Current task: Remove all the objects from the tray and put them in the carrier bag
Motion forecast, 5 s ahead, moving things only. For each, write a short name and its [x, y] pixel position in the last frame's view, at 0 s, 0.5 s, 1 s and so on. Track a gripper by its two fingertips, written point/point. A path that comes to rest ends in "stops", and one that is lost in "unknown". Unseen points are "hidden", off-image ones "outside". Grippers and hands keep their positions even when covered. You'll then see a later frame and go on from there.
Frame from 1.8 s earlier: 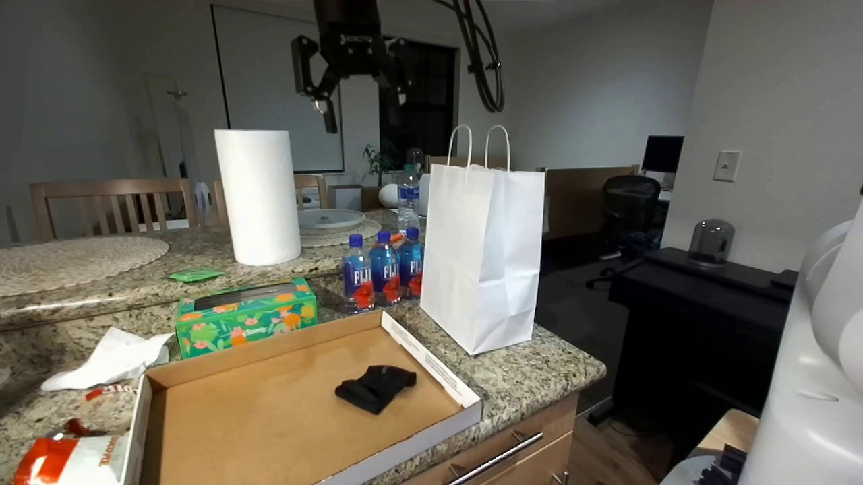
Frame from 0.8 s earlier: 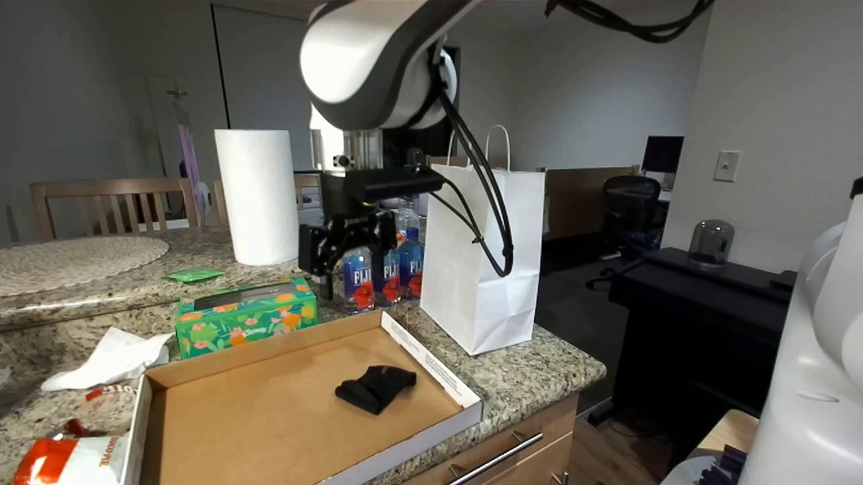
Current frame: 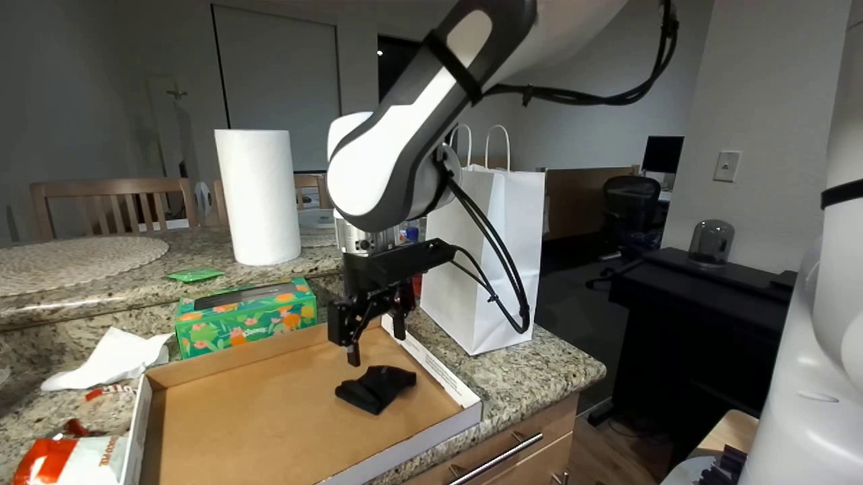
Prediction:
black sock: [376, 388] [376, 388] [374, 389] [371, 390] [366, 387] [340, 365] [335, 310] [340, 236] [384, 159] [448, 113] [488, 101]
gripper: [399, 339]/[357, 363] [401, 366]/[361, 395] [399, 383]/[366, 413] [385, 393]/[369, 406] [379, 393]/[374, 397] [353, 371]/[348, 374] [339, 326]/[333, 329] [352, 245]/[347, 249] [381, 143]/[376, 146] [455, 111]/[450, 112] [499, 101]/[494, 101]

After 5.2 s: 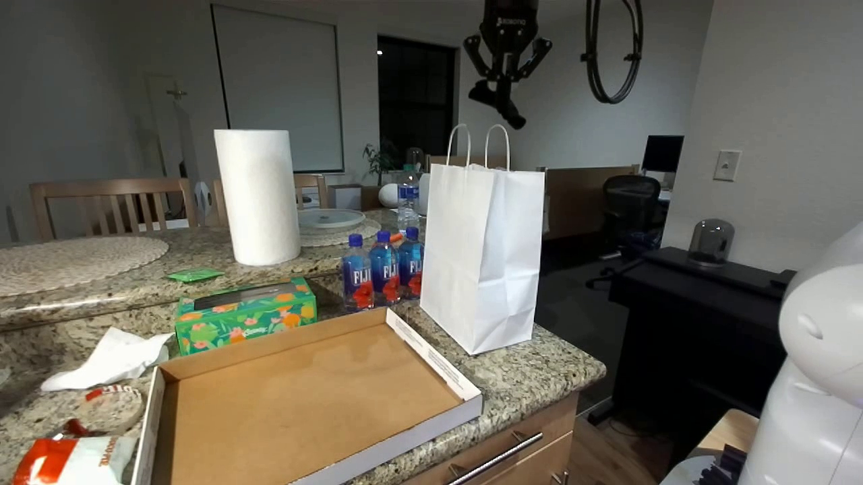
black sock: [498, 102] [498, 129] [500, 162] [500, 167] [500, 167] [500, 167] [500, 167] [499, 168] [495, 166] hidden hidden
gripper: [504, 109]/[499, 109] [506, 134]/[496, 133] [516, 134]/[481, 130] [524, 126]/[473, 120] [544, 146]/[491, 140] [597, 156]/[538, 152] [604, 170]/[543, 169] [586, 180]/[528, 181] [564, 162]/[509, 165] [548, 148]/[496, 150] [534, 134]/[482, 132]

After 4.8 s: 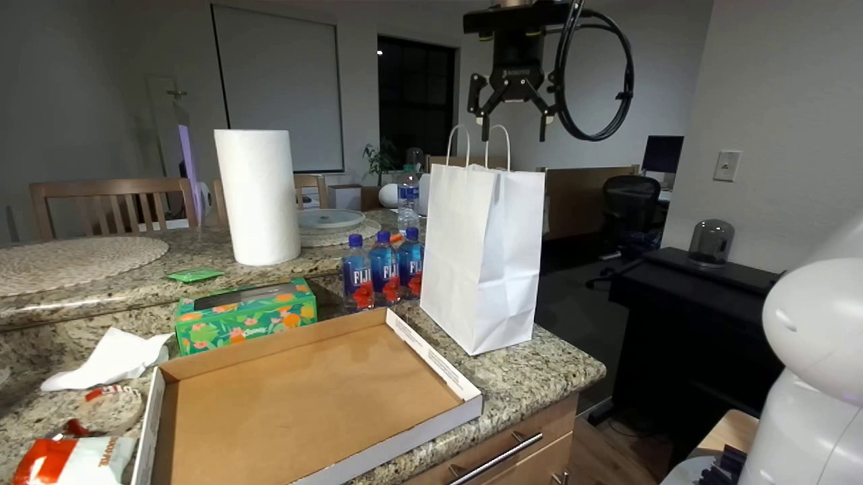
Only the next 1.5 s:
gripper: [541, 141]/[489, 142] [512, 124]/[458, 121] [462, 124]/[399, 125] [428, 159]/[369, 169]

